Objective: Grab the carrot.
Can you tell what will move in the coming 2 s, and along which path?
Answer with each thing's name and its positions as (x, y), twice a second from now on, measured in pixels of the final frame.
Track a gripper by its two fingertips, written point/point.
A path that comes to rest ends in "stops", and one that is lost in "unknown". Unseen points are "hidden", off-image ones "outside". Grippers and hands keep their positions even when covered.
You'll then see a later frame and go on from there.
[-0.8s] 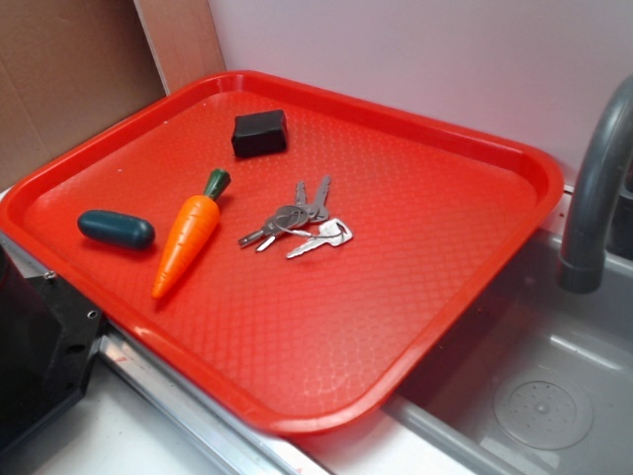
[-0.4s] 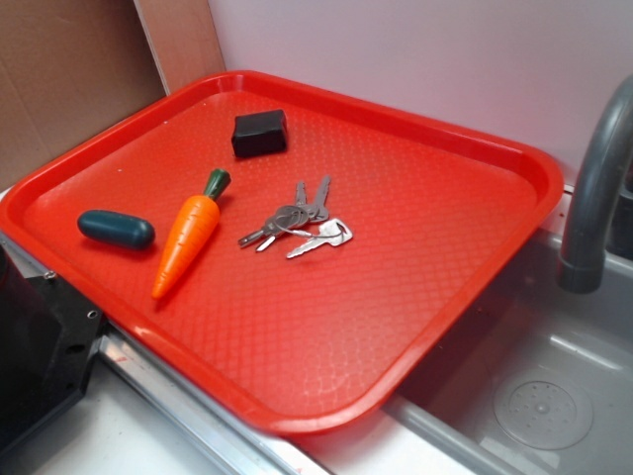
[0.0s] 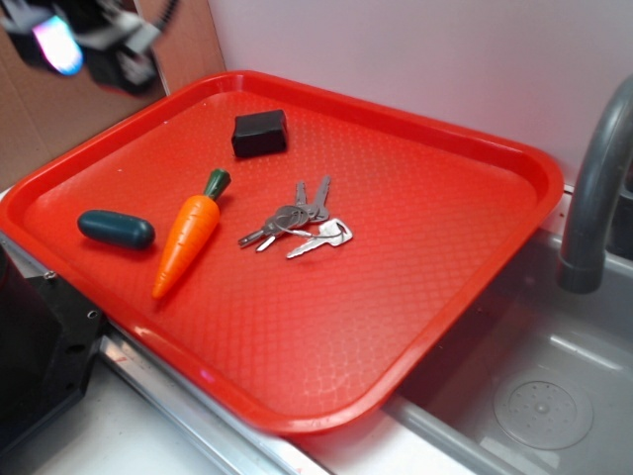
orange toy carrot: (190, 234) (190, 234) (179, 210) (153, 151) (127, 92)
robot's right gripper: (68, 65)/(128, 80) (157, 194)/(222, 205) (179, 236)/(241, 250) (181, 237)/(224, 247) (131, 94)/(173, 104)

